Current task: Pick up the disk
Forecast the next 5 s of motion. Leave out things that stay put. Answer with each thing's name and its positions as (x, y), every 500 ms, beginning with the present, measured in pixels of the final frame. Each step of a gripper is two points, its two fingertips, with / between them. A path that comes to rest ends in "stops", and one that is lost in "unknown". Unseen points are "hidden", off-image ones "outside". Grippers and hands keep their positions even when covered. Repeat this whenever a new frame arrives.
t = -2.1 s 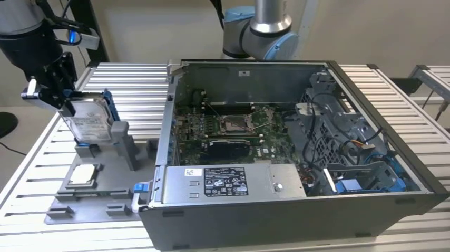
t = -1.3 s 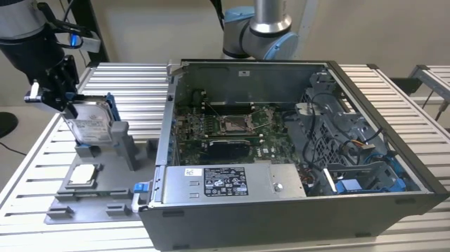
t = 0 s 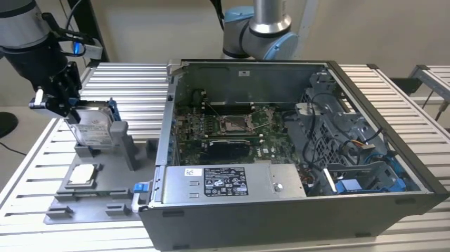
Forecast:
hard disk in blue caddy: (94, 127) (94, 129) (94, 130) (95, 131) (95, 133) (95, 133) (95, 133) (92, 127) (89, 120) (86, 111) (83, 103)
black robot gripper: (74, 122)/(77, 115) (74, 124)/(78, 117) (75, 126)/(78, 119) (76, 128)/(79, 121) (77, 130)/(79, 123) (77, 131)/(80, 124) (77, 131)/(80, 124) (73, 125)/(77, 118) (69, 117)/(73, 111) (64, 108)/(68, 102) (59, 99)/(63, 93)

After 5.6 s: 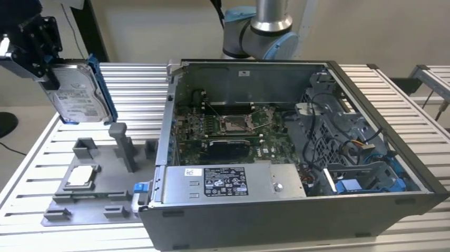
hard disk in blue caddy: (80, 93) (74, 81) (67, 69) (61, 58) (56, 47) (52, 40) (50, 36) (61, 36) (70, 36) (78, 36) (85, 36)
black robot gripper: (53, 88)/(57, 82) (45, 76)/(50, 70) (38, 63)/(42, 57) (30, 51)/(35, 45) (24, 39)/(29, 34) (19, 30)/(24, 25) (17, 24)/(23, 20) (29, 24)/(34, 20) (39, 24)/(44, 20) (48, 24)/(53, 20) (56, 24)/(60, 20)

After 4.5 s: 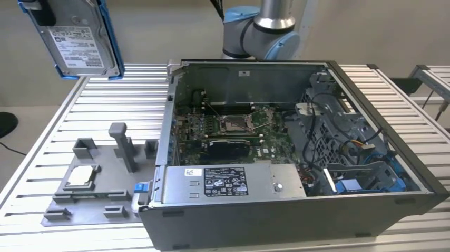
hard disk in blue caddy: (78, 36) (85, 36) (92, 36) (98, 36) (104, 36) (115, 36) (123, 36) (130, 36) (139, 36) (147, 36) (158, 36)
black robot gripper: (48, 24)/(53, 20) (56, 24)/(60, 20) (63, 24)/(68, 20) (70, 24)/(75, 20) (77, 25)/(81, 20) (89, 25)/(92, 20) (98, 25)/(102, 20) (106, 25)/(109, 20) (116, 26)/(118, 21) (124, 26)/(127, 21) (135, 26)/(138, 21)

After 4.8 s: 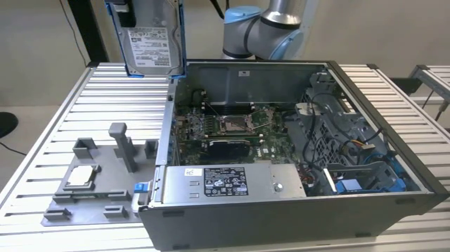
hard disk in blue caddy: (152, 36) (165, 37) (178, 37) (193, 38) (204, 39) (214, 39) (224, 40) (234, 40) (243, 41) (251, 42) (260, 42)
black robot gripper: (129, 26)/(131, 21) (143, 26)/(145, 21) (156, 27)/(158, 22) (173, 27)/(174, 22) (184, 29)/(185, 24) (195, 30)/(195, 25) (205, 31)/(206, 26) (216, 32)/(216, 27) (226, 32)/(226, 27) (235, 33)/(235, 28) (245, 34)/(244, 29)

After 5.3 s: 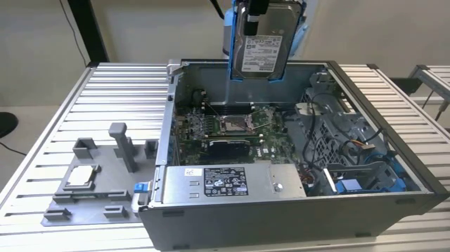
hard disk in blue caddy: (266, 43) (274, 43) (283, 44) (292, 44) (300, 45) (309, 46) (315, 47) (319, 48) (322, 49) (324, 49) (325, 50)
black robot gripper: (250, 34)/(250, 29) (259, 35)/(258, 30) (268, 36)/(267, 31) (278, 36)/(277, 31) (288, 37)/(286, 33) (297, 39)/(295, 34) (304, 39)/(301, 34) (308, 40)/(306, 35) (310, 41)/(308, 36) (313, 42)/(311, 37) (314, 43)/(312, 38)

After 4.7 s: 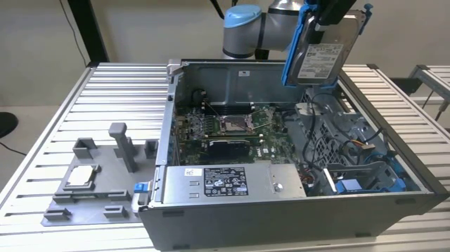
hard disk in blue caddy: (325, 50) (326, 51) (328, 51) (330, 52) (332, 53) (333, 55) (334, 55) (335, 56) stops
black robot gripper: (314, 43)/(311, 38) (315, 43)/(313, 39) (317, 44)/(314, 40) (319, 45)/(316, 40) (320, 46)/(318, 41) (322, 47)/(319, 42) (323, 48)/(320, 43) (324, 48)/(321, 43) stops

